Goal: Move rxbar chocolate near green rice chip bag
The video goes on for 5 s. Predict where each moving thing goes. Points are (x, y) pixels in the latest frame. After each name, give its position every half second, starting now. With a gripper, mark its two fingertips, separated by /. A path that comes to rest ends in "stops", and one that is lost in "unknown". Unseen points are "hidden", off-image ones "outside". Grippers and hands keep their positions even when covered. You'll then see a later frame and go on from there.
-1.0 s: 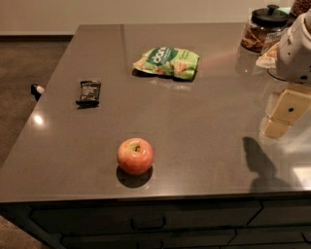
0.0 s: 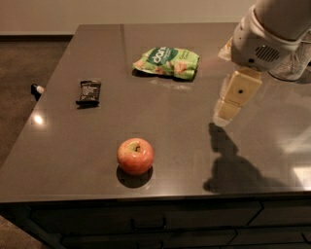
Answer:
black rxbar chocolate bar: (89, 93) (89, 93) (89, 93) (89, 93) (89, 93) (89, 93) (89, 93) (88, 93) (86, 93) (104, 84) (122, 79)
robot gripper: (219, 122)/(220, 55) (173, 110)/(181, 50) (126, 99)/(142, 48) (99, 101)/(118, 52) (80, 103)/(102, 58) (73, 109)/(97, 67) (74, 108)/(94, 76) (79, 106)/(92, 85) (84, 102)/(89, 92) (104, 89)/(108, 82) (124, 83)/(128, 76)

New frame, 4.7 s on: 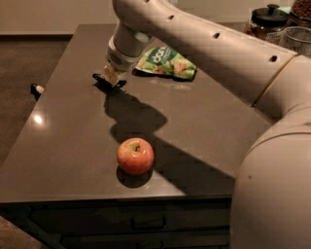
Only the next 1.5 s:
black rxbar chocolate bar: (109, 81) (129, 78) (148, 76) (161, 74)
robot gripper: (111, 85)/(115, 78) (131, 81)/(134, 75) (151, 77)/(153, 71) (164, 75)/(166, 69)

